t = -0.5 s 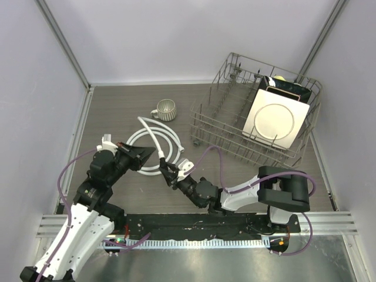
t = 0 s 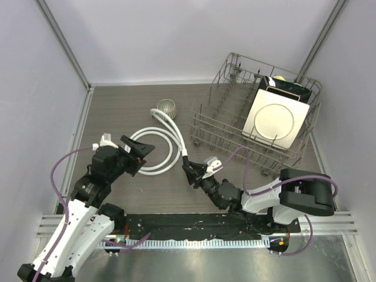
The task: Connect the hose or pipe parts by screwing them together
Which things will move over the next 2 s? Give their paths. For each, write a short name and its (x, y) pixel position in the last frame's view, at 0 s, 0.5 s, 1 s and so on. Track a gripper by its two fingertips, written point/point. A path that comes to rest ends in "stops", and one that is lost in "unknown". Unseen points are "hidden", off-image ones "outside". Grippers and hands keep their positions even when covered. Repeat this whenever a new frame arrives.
white coiled hose: (161, 144) (164, 143) (163, 145) (159, 149) (155, 152)
black T fitting: (186, 163) (196, 173) (191, 177) (184, 180) (180, 181)
robot's left gripper: (145, 159)/(153, 146) (144, 160)/(153, 147) (140, 161)/(149, 148) (132, 158)/(143, 146) (131, 146)/(147, 137)
robot's right gripper: (185, 164)/(190, 161) (197, 175)/(201, 173) (195, 180)/(199, 178) (186, 176)/(198, 170) (198, 152)/(218, 151)

